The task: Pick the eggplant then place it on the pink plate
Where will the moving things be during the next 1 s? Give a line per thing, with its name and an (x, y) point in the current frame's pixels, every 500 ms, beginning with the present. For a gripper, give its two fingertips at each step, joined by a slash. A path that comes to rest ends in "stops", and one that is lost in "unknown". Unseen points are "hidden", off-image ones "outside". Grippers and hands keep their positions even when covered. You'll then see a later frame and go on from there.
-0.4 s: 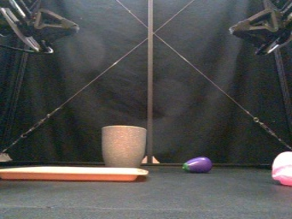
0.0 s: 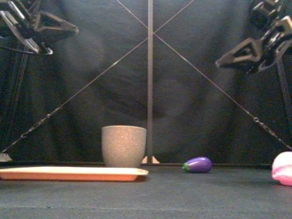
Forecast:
right gripper: (216, 63)/(218, 66) (195, 116)/(197, 118) (199, 151)/(197, 148)

